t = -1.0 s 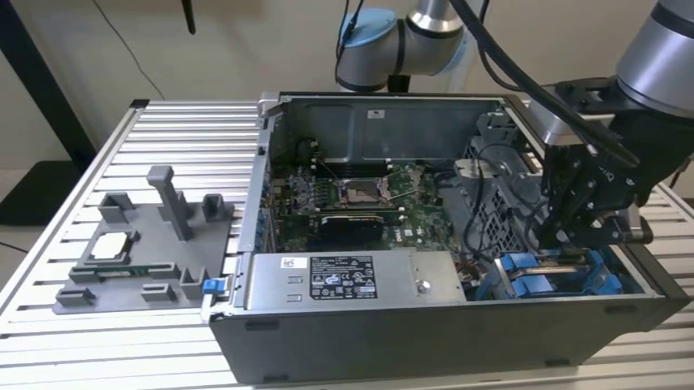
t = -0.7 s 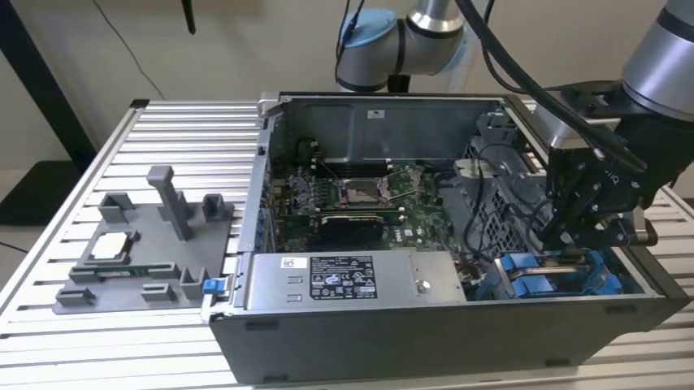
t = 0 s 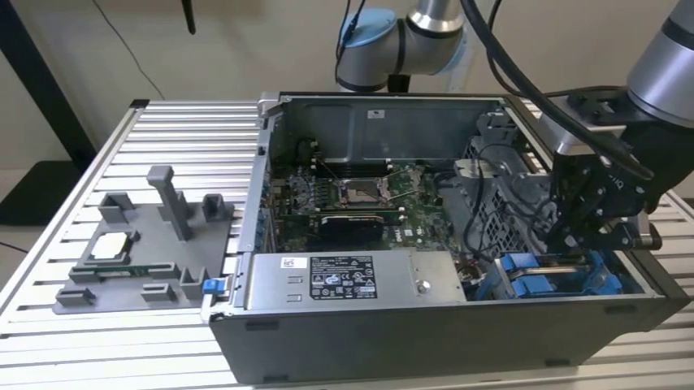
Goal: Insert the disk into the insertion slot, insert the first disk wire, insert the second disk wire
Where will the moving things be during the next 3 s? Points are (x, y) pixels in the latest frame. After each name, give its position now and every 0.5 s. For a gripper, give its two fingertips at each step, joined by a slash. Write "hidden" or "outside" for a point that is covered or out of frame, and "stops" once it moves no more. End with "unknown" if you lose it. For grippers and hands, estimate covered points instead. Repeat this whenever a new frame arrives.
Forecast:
gripper: (557, 247)/(557, 247) (561, 248)/(561, 248) (561, 249)/(561, 249) (558, 253)/(558, 253) (547, 215)/(585, 280) (555, 202)/(596, 267) (562, 191)/(605, 257)

